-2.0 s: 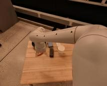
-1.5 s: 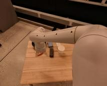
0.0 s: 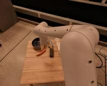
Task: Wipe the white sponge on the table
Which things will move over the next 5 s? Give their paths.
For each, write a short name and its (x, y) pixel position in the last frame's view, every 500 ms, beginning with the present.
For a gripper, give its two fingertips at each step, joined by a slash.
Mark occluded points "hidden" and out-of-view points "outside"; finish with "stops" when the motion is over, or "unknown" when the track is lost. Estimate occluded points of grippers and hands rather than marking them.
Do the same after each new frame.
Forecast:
robot's right gripper: (42, 51)/(51, 48) (44, 45)/(53, 44) (45, 41)/(54, 39) (46, 42)/(54, 40) (47, 40)/(55, 38) (48, 40)/(56, 38) (48, 42)/(55, 41) (49, 43)/(55, 41) (46, 44)/(53, 41) (47, 44)/(53, 41) (48, 44)/(54, 42)

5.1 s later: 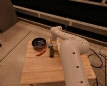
grey-blue sponge: (50, 44) (50, 44) (50, 44) (50, 44) (50, 45) (51, 46) (52, 48) (53, 46) (51, 44) (47, 43) (46, 43)
black bowl: (39, 43) (39, 43) (39, 43) (39, 43) (39, 43) (38, 43) (38, 43) (38, 43) (38, 43) (37, 44) (36, 44)
black rectangular block: (51, 53) (51, 53) (51, 53) (51, 53) (52, 53) (53, 54) (54, 55) (54, 56) (54, 56) hidden hidden
robot's right gripper: (48, 44)/(54, 42) (47, 46)/(54, 44) (49, 46)/(52, 45) (51, 46)/(51, 45) (50, 46)/(50, 46) (49, 49)/(49, 49) (54, 50)/(54, 50) (55, 48)/(56, 47) (53, 45)/(54, 45) (48, 45)/(49, 44) (46, 44)/(47, 44)

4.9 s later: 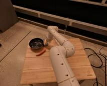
grey-blue sponge: (46, 43) (45, 45) (47, 48) (50, 47) (52, 47) (54, 46) (52, 44) (48, 44) (46, 44) (45, 45) (44, 46)
black bowl: (36, 44) (35, 44) (35, 44) (35, 44) (35, 44) (35, 44) (35, 44) (35, 44) (35, 44) (34, 45) (33, 45)
robot's right gripper: (46, 44)/(47, 44) (46, 46)/(47, 46) (48, 49)/(48, 49) (49, 51)/(50, 51) (55, 50)/(55, 50) (55, 48)/(56, 48) (53, 46)/(53, 46) (48, 45)/(49, 45) (45, 44)/(46, 44) (44, 45)/(45, 45) (45, 47)/(45, 47)

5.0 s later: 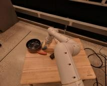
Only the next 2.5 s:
grey-blue sponge: (44, 46) (47, 49) (51, 50) (52, 48) (49, 45) (49, 45)
robot's right gripper: (45, 47)/(45, 47) (48, 51)/(48, 51) (52, 52)/(53, 52) (54, 49)/(54, 49) (50, 46)/(51, 46) (48, 47)/(53, 46)

